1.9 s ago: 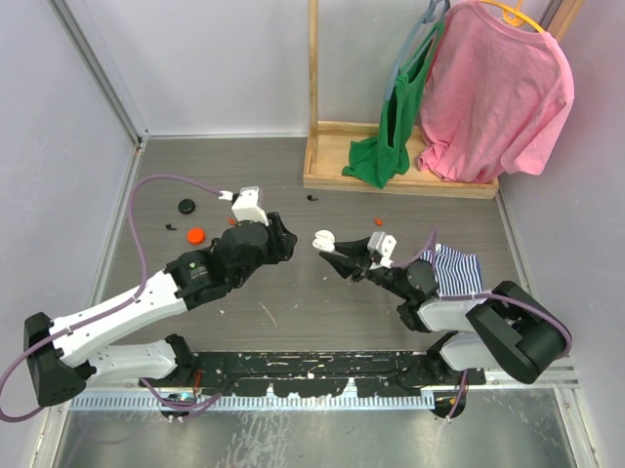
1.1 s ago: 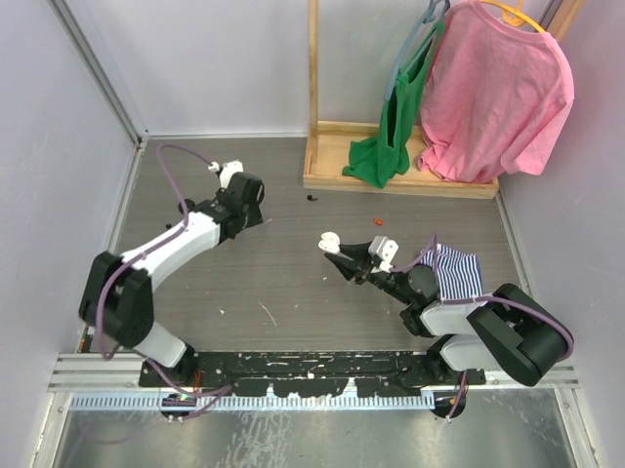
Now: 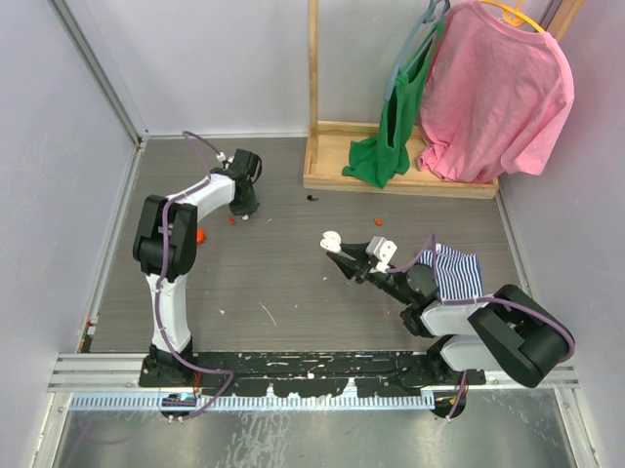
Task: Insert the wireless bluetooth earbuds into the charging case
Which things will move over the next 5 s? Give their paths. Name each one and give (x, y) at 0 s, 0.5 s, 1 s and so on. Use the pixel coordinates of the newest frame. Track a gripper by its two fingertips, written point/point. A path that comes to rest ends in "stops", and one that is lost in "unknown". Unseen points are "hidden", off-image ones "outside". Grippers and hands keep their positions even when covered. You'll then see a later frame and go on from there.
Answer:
white earbud: (245, 215) (259, 233) (268, 247) (270, 251) stops
robot's left gripper: (244, 213)/(249, 212) (254, 224)/(257, 224) (272, 247)/(277, 248) (272, 247)/(281, 250) (277, 248)/(285, 251) (281, 252)/(288, 256) (276, 258)/(285, 261) (263, 246)/(276, 246) stops

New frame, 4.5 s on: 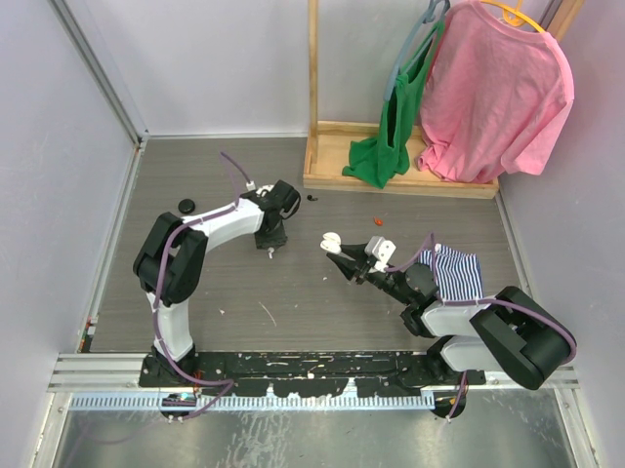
robot's left gripper: (266, 246)/(275, 245) (266, 247)/(274, 245) (267, 248)/(274, 247) (267, 249)/(272, 248) (267, 242)/(272, 241) (277, 228)/(283, 227) (293, 221)/(298, 221) (318, 220)/(323, 221) (333, 225)/(338, 227) stops

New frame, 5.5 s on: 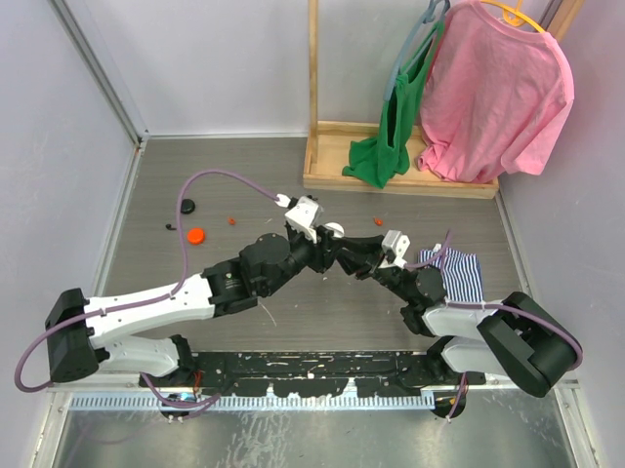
white charging case: (333, 233) (330, 237) (320, 244) (315, 249) (312, 253) (312, 254) (321, 248) (354, 247) (383, 256) stops
robot's left gripper: (333, 232)/(344, 238) (310, 230)/(328, 241) (291, 228)/(312, 234) (305, 235)/(319, 237) (314, 242)/(322, 244) (311, 241)/(317, 245) (265, 237)/(288, 240) (201, 240)/(241, 240) (182, 239)/(223, 241) (168, 242)/(209, 239) (164, 243)/(205, 238)
robot's right gripper: (327, 243)/(333, 235) (325, 247)/(330, 239) (317, 254)/(320, 245) (310, 260)/(312, 250) (309, 259)/(311, 249) (308, 261)/(310, 251) (317, 253)/(320, 245) (346, 255)/(353, 253) (379, 261)/(386, 264) (378, 262)/(388, 267) (381, 262)/(403, 271)

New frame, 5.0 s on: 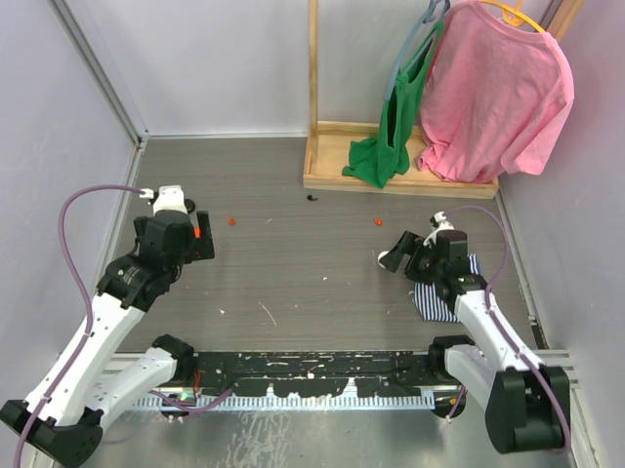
orange charging case: (195, 235) hidden hidden (195, 235) (196, 235) (197, 236) (203, 243) (228, 239) hidden hidden hidden
robot's left gripper: (164, 243)/(205, 238) (172, 245)/(211, 237) (174, 251)/(206, 233) (180, 246)/(203, 224) (185, 244)/(201, 227) (191, 243)/(202, 232) (196, 250)/(209, 240) (226, 243)/(242, 238) (262, 241)/(279, 247) (290, 246)/(302, 261) (303, 248)/(312, 266)
robot's right gripper: (381, 260)/(405, 269) (398, 232)/(427, 237) (396, 235)/(427, 234) (395, 239)/(426, 238) (394, 240)/(426, 239) (390, 242)/(421, 239) (378, 249)/(407, 242) (363, 256)/(386, 248) (349, 256)/(367, 250) (333, 249)/(346, 243) (311, 253)/(320, 247)

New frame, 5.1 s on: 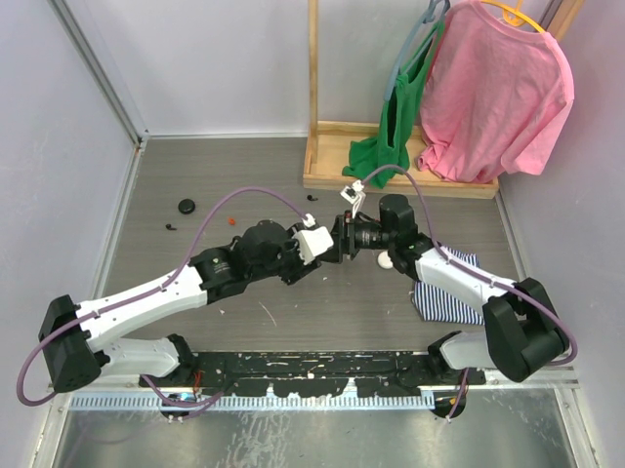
orange charging case: hidden hidden hidden hidden (314, 250) (317, 251) (316, 253) (316, 257) (315, 262) (314, 266) (310, 270)
robot's left gripper: (304, 248)/(313, 265) (306, 250)/(314, 268) (305, 252)/(313, 270) (298, 244)/(312, 270) (279, 237)/(301, 259) (283, 238)/(302, 252) (294, 239)/(310, 254) (306, 247)/(313, 258) (312, 255)/(315, 265) (313, 261)/(315, 267) (308, 262)/(309, 269)
robot's right gripper: (309, 256)/(317, 250) (307, 264)/(313, 257) (308, 267)/(313, 262) (308, 265)/(311, 261) (313, 255)/(317, 249) (317, 254)/(320, 247) (316, 260)/(317, 251) (316, 265)/(316, 255) (315, 269)/(314, 260) (314, 272)/(313, 264) (310, 274)/(309, 262)

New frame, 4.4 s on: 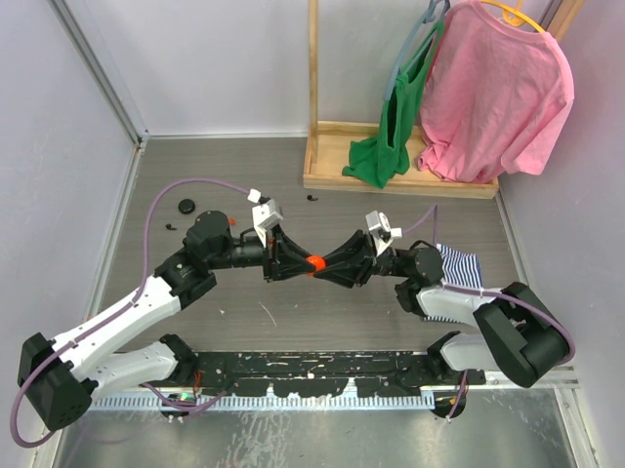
orange charging case: (314, 265) (311, 269) (307, 273) (306, 275) (306, 274) (305, 274) (305, 269) (306, 265) stops
robot's left gripper: (314, 260)/(315, 267) (309, 262)/(310, 269) (305, 267)/(307, 274) (305, 270)/(307, 277) (305, 269)/(307, 276) (303, 266)/(306, 278) (299, 260)/(304, 274) (296, 258)/(302, 269) (293, 255)/(300, 265) (291, 252)/(299, 262) (287, 245)/(298, 256)
robot's right gripper: (314, 272)/(313, 263) (311, 273)/(309, 263) (309, 281)/(308, 264) (306, 286)/(304, 269) (305, 283)/(303, 272) (304, 282)/(303, 273) (304, 276)/(303, 267) stops

